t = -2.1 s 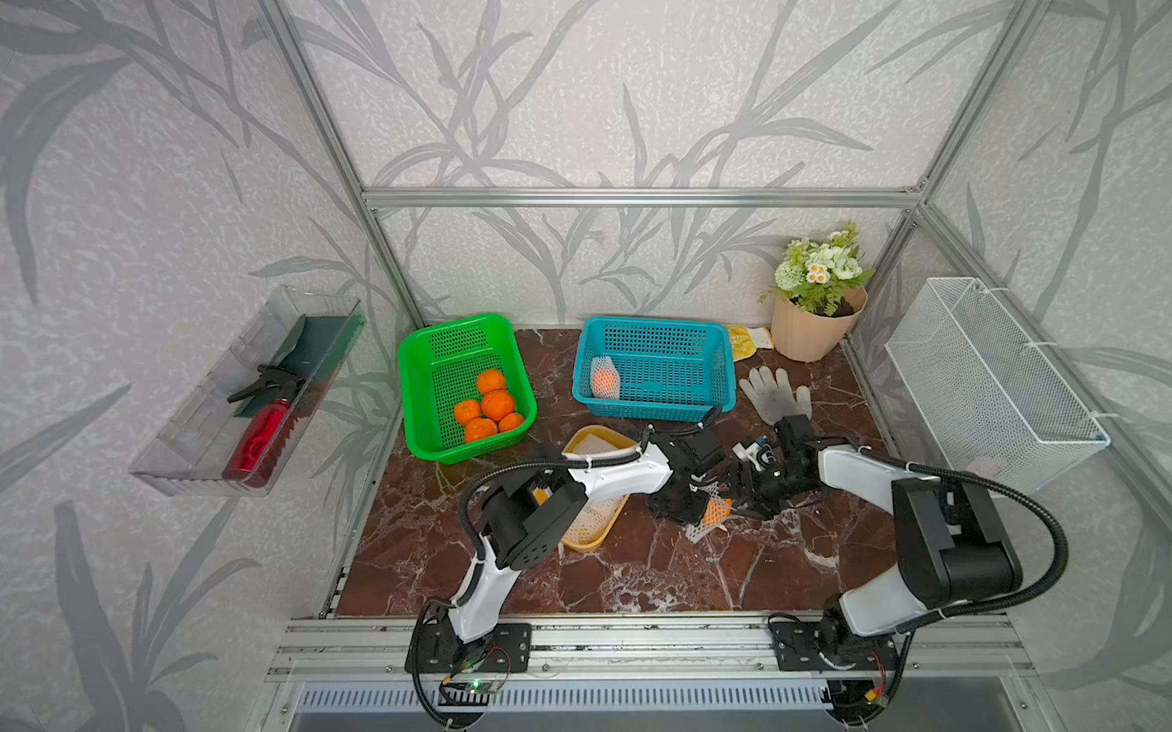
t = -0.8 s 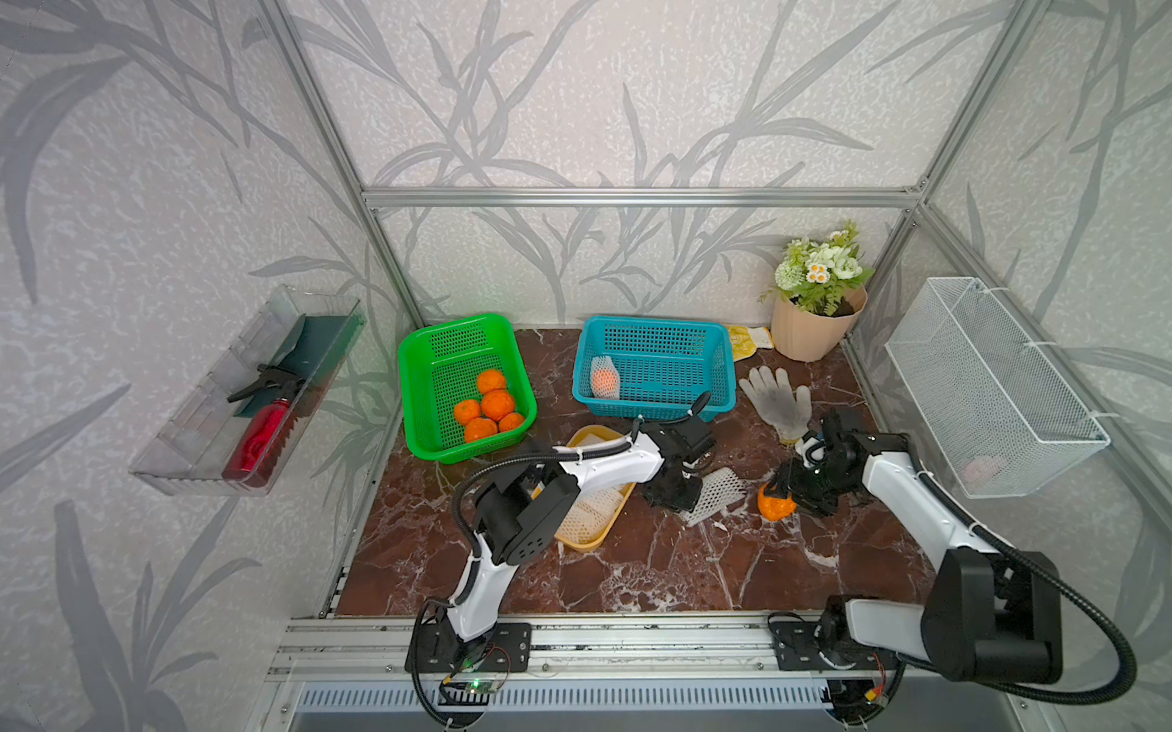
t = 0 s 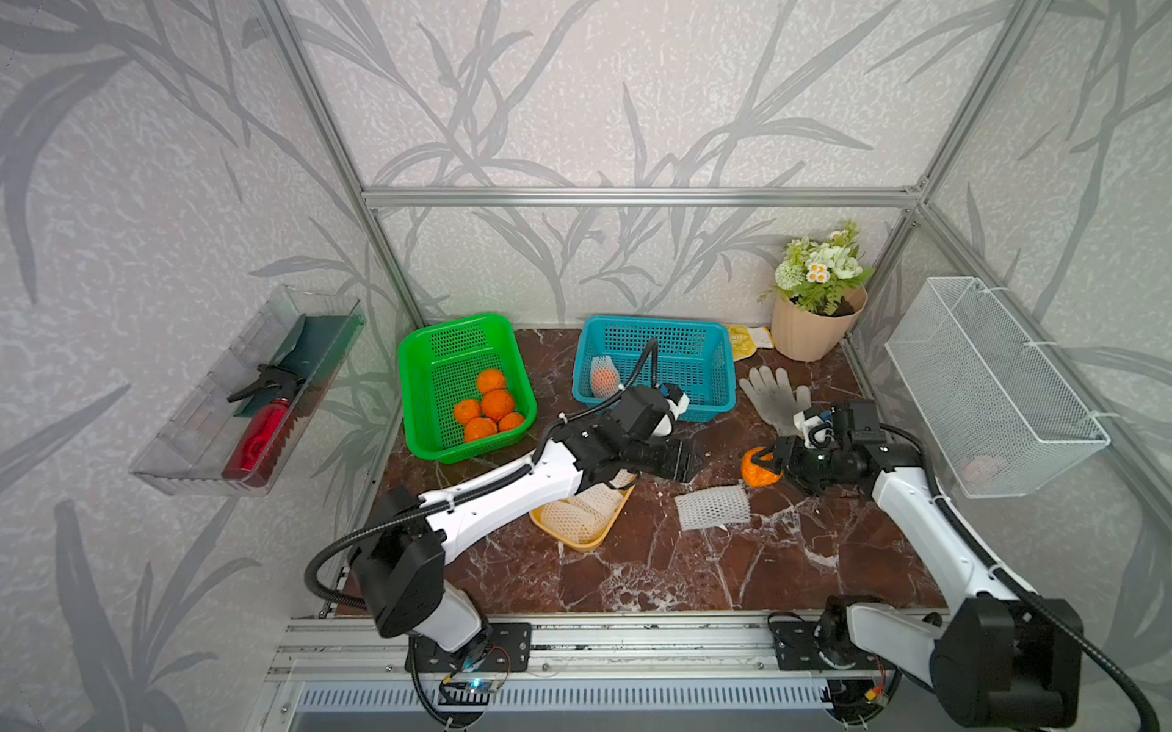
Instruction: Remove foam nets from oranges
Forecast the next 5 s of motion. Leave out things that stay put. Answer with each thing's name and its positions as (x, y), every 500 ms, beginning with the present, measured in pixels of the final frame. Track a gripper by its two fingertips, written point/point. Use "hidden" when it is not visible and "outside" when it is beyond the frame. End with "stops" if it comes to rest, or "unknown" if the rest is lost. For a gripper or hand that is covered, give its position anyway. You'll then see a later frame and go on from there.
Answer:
orange: (760, 467) (710, 468) (714, 474) (724, 468) (725, 468) (724, 466) (723, 464) (723, 465) (723, 465) hidden (723, 467)
white foam net: (712, 507) (712, 507) (716, 507) (718, 509) (716, 508) (713, 507) (709, 507) (702, 505) (689, 499) (622, 488) (584, 498)
robot's left gripper: (677, 455)/(705, 462) (660, 453)/(693, 463) (663, 484)/(698, 500) (689, 509)/(724, 528) (688, 518)/(703, 527) (686, 515)/(690, 518) (675, 481)/(700, 492) (617, 449)/(645, 459) (568, 461)/(598, 467) (548, 458)/(578, 462) (560, 457)/(574, 459)
robot's right gripper: (753, 460)/(770, 474) (704, 460)/(720, 473) (705, 463)/(729, 475) (729, 438)/(765, 457) (738, 447)/(771, 470) (736, 449)/(767, 473) (712, 532)/(745, 554) (702, 501)/(726, 524) (702, 502)/(704, 503) (642, 484)/(644, 484) (586, 488)/(588, 489)

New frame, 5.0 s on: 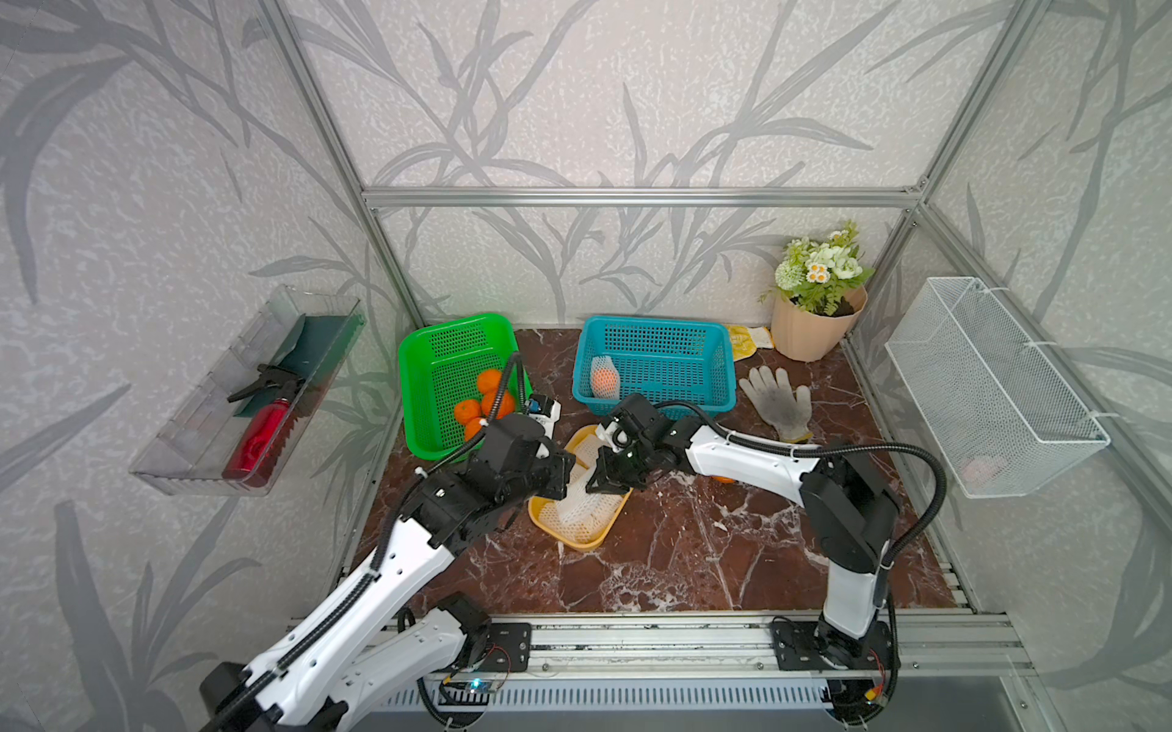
orange: (723, 467) (723, 467) (723, 467) (723, 467) (723, 467) (716, 461) (707, 453) (698, 447) (690, 445) (615, 415) (502, 380)
robot's left gripper: (560, 457)/(574, 459) (573, 506)/(580, 506) (584, 491)/(594, 491) (569, 435)/(604, 436) (564, 438)/(601, 444) (578, 438)/(614, 446) (635, 436)/(661, 454) (678, 443)/(698, 470) (688, 437)/(705, 453) (624, 417)/(647, 426) (464, 385)/(494, 379)
robot's right gripper: (586, 488)/(588, 489) (591, 491)/(607, 497) (659, 428)/(691, 444) (697, 461)/(739, 456) (701, 457)/(737, 450) (714, 467)/(740, 463) (709, 433)/(731, 439) (685, 436)/(697, 449) (680, 432)/(689, 447) (678, 397)/(697, 419) (645, 383)/(679, 393)

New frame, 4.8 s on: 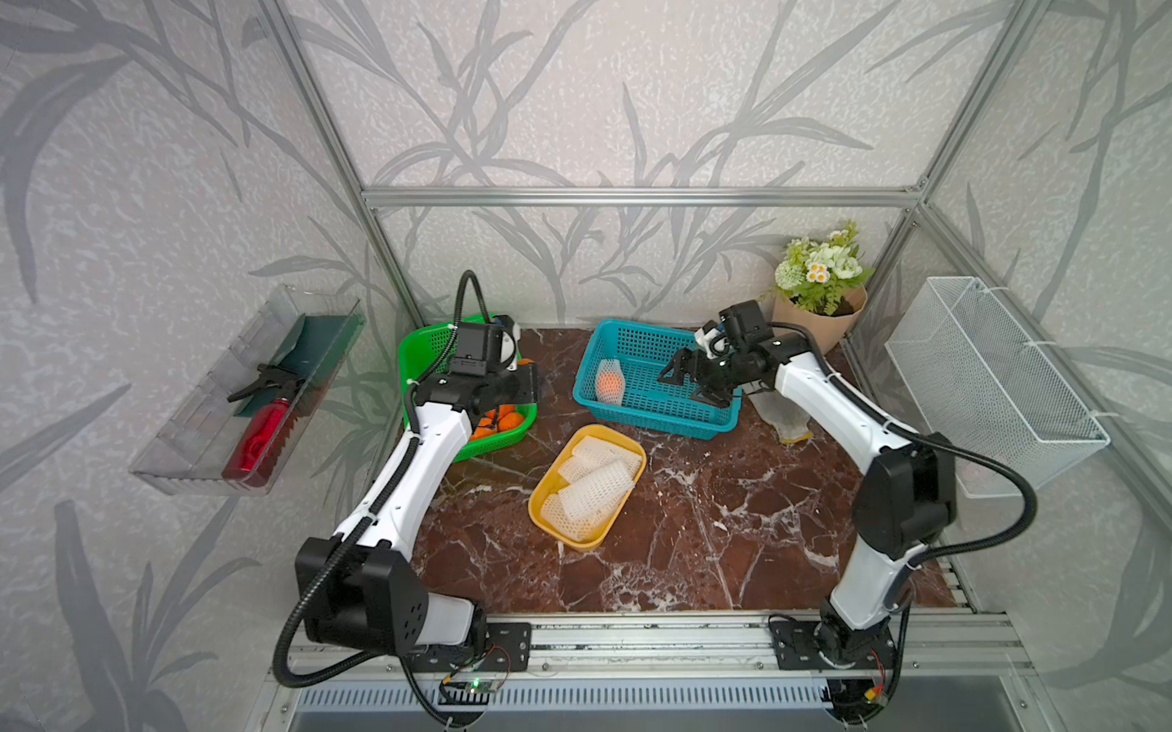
orange: (520, 379) (476, 382) (480, 399) stops
orange: (610, 384) (610, 384) (610, 388) (610, 388) (675, 463) (704, 517) (690, 529) (692, 530) (695, 531) (692, 535) (687, 541)
white foam net: (610, 381) (610, 381) (610, 384) (610, 384) (673, 464) (700, 520) (686, 532) (689, 531) (691, 531) (690, 536) (687, 543)
robot's left gripper: (515, 382)/(545, 381) (448, 394)/(488, 385) (468, 361)/(510, 347) (484, 377)/(527, 364) (563, 369)/(605, 369) (637, 480)/(670, 491) (659, 512)/(676, 514) (679, 526)/(686, 527) (681, 531)/(683, 531) (672, 538)/(675, 539) (661, 559)/(663, 559)
robot's right gripper: (658, 379)/(689, 396) (622, 376)/(655, 386) (599, 380)/(628, 387) (596, 376)/(613, 381) (676, 361)/(694, 373) (700, 503)/(718, 523) (713, 491)/(734, 532) (765, 500)/(780, 526) (723, 479)/(724, 480) (708, 501)/(709, 502) (700, 518)/(701, 519)

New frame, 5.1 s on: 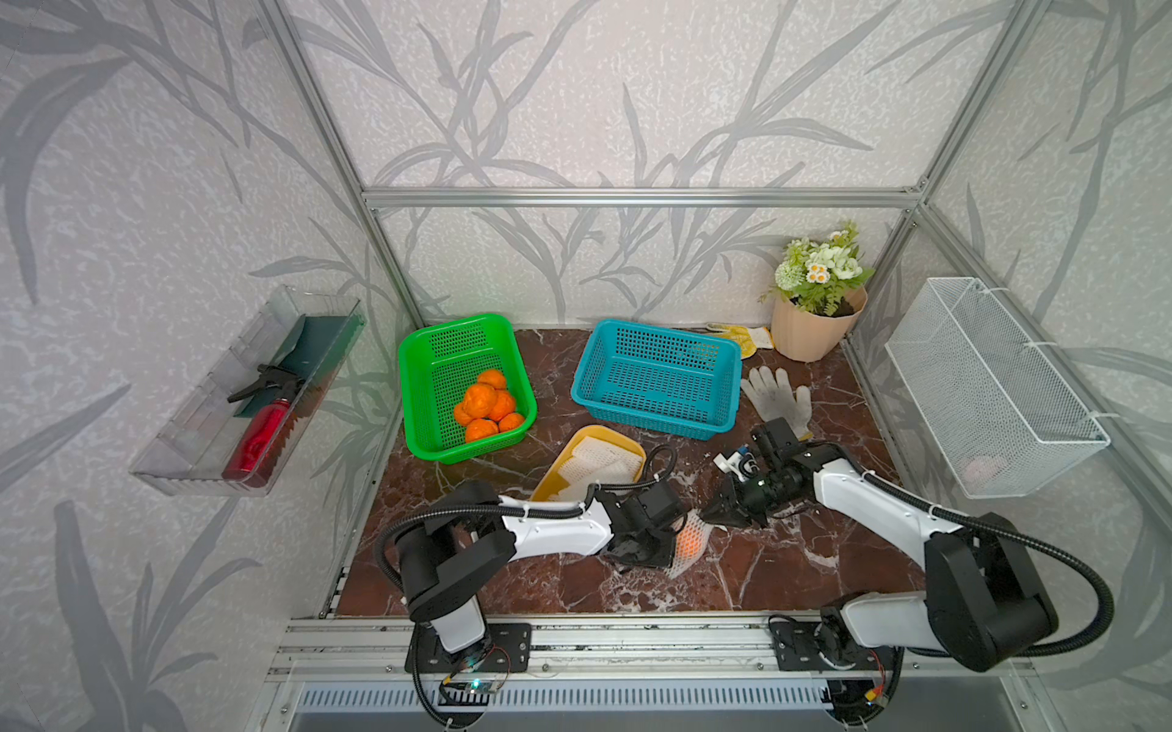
orange: (687, 542) (694, 547) (698, 554) (725, 517) (744, 505) stops
white foam net: (687, 544) (694, 547) (698, 554) (715, 529) (726, 530) (727, 539) (727, 546) (730, 552) (688, 521) (618, 477) (605, 490)
robot's left gripper: (662, 559)/(664, 560) (669, 556)/(671, 557) (675, 555)/(677, 555) (684, 551)/(685, 551) (688, 545)/(689, 546) (684, 531)/(686, 532) (693, 503)/(733, 521) (688, 543)/(709, 554) (660, 482)/(661, 482) (566, 486)/(567, 486) (551, 509)/(563, 507)
robot's right gripper: (700, 518)/(703, 520) (695, 530)/(713, 541) (689, 546)/(710, 558) (720, 512)/(732, 522) (747, 482)/(757, 496) (749, 476)/(768, 496) (762, 455)/(793, 480) (759, 464)/(790, 488) (703, 473)/(732, 493) (615, 480)/(633, 489) (593, 490)/(601, 493)

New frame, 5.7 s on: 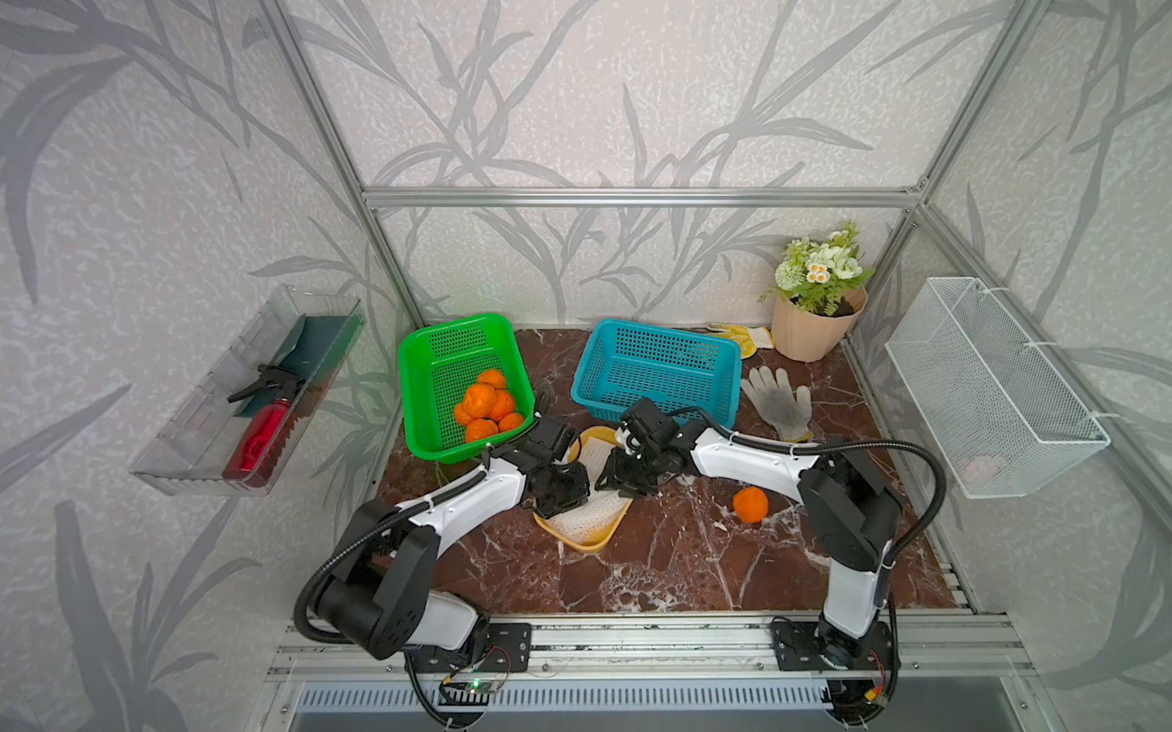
orange: (751, 505) (751, 505) (751, 507) (729, 488) (707, 468) (685, 468) (645, 443) (522, 423) (450, 420) (451, 428) hidden
white foam net: (586, 509) (590, 498) (586, 487) (584, 482) stops
robot's left gripper: (586, 501)/(587, 500) (595, 464)/(602, 462) (579, 412)/(605, 411) (614, 461)/(639, 479) (673, 455)/(697, 488) (696, 456)/(711, 482) (649, 436)/(660, 447) (462, 389)/(482, 385) (434, 423)/(456, 418) (433, 399)/(481, 385) (453, 427)/(497, 418)
robot's right gripper: (596, 485)/(610, 490) (715, 444)/(760, 458) (726, 500)/(772, 509) (724, 484)/(750, 489) (688, 460)/(704, 470) (675, 465)/(688, 479) (675, 439)/(694, 461) (685, 435)/(707, 464) (689, 450)/(713, 479) (724, 448)/(763, 464) (774, 459)/(822, 465)

